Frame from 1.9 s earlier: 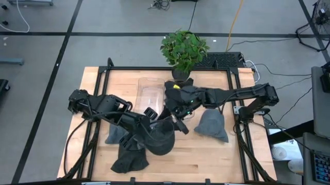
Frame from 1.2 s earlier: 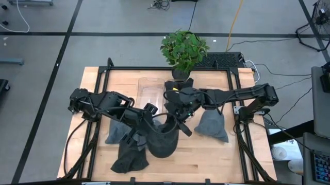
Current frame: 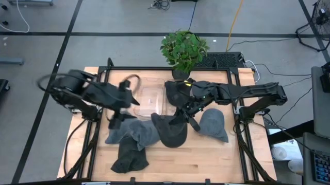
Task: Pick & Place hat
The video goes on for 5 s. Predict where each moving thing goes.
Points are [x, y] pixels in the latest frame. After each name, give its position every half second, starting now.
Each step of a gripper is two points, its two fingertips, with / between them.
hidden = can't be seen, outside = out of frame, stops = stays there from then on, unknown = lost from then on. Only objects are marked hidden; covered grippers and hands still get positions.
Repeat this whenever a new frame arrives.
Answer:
black baseball cap: [170, 130] [178, 116] [179, 100] [180, 98] [180, 96] [180, 94] [180, 95] [180, 96] [179, 98] stops
robot's left gripper: [139, 104]/[137, 117] [136, 99]/[134, 111] [136, 99]/[134, 111] [136, 98]/[134, 110] [136, 98]/[134, 110] [136, 98]/[134, 110] [139, 98]/[137, 110] stops
robot's right gripper: [170, 123]/[170, 123] [177, 112]/[177, 112] [178, 96]/[178, 96] [180, 88]/[180, 88] [179, 87]/[179, 87] [179, 87]/[179, 87] [179, 87]/[179, 87] [179, 91]/[179, 91] [177, 93]/[177, 93] stops

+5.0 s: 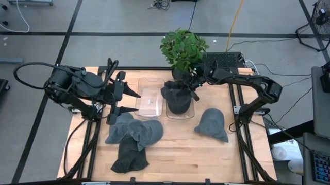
black baseball cap: [177, 97] [179, 101] stops
robot's right gripper: [176, 94]/[176, 94] [180, 99]/[180, 99] [179, 98]/[178, 97] [180, 89]/[181, 84] [185, 86]/[186, 81] [192, 79]/[193, 74] [198, 82]/[197, 76] [202, 92]/[200, 85] [192, 109]/[192, 102] [196, 118]/[196, 111] [202, 116]/[202, 110]

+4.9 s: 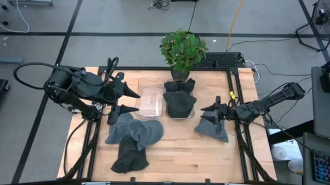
robot's left gripper: [140, 97]/[139, 109] [140, 97]/[139, 109] [140, 97]/[139, 109] [141, 97]/[140, 109] [144, 94]/[143, 107] [151, 92]/[150, 105] [143, 90]/[142, 103] [132, 93]/[131, 105] [124, 105]/[121, 117] [123, 121]/[119, 132] [122, 134]/[119, 144]
robot's right gripper: [201, 115]/[201, 110] [203, 115]/[204, 110] [205, 112]/[206, 107] [208, 108]/[209, 103] stops

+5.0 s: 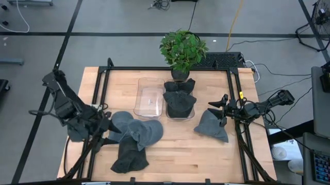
robot's left gripper: [122, 134]/[119, 144] [119, 141]/[118, 151] [116, 151]/[115, 157] [113, 152]/[112, 161] [115, 154]/[115, 163] [115, 150]/[115, 165] [120, 149]/[122, 164] [123, 151]/[124, 166] [124, 156]/[124, 171] [123, 157]/[124, 171] [124, 163]/[124, 163]

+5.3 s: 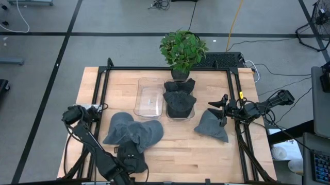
black baseball cap: [129, 158] [123, 157] [120, 159] [118, 157] [118, 151] [133, 136] [149, 121] [158, 113] [164, 110] [164, 113] [163, 115]
robot's left gripper: [123, 163]/[123, 163] [114, 156]/[114, 156] [112, 159]/[112, 159] [102, 158]/[102, 158] [109, 151]/[109, 151] [129, 133]/[129, 133] [145, 117]/[145, 117] [159, 111]/[159, 111] [159, 108]/[159, 108] [159, 112]/[159, 112] [159, 114]/[159, 114]

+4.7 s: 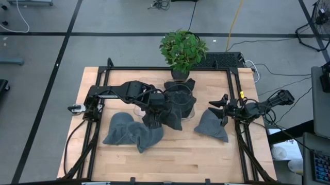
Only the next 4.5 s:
black baseball cap: [163, 114] [163, 117] [162, 119] [162, 121] [162, 123] [162, 123] [162, 124] [161, 125] [161, 120] [161, 121]
robot's left gripper: [159, 113]/[159, 113] [158, 116]/[158, 116] [158, 117]/[158, 117] [157, 119]/[157, 119] [157, 121]/[157, 121] [157, 121]/[157, 121] [157, 121]/[157, 121] [156, 121]/[156, 121] [155, 117]/[155, 117] [155, 117]/[155, 117]
robot's right gripper: [209, 107]/[209, 102] [213, 107]/[212, 100] [207, 109]/[207, 96] [202, 105]/[204, 91] [193, 115]/[194, 102] [182, 130]/[183, 118] [179, 136]/[181, 123] [180, 139]/[180, 127] [177, 133]/[177, 120] [174, 132]/[174, 123]

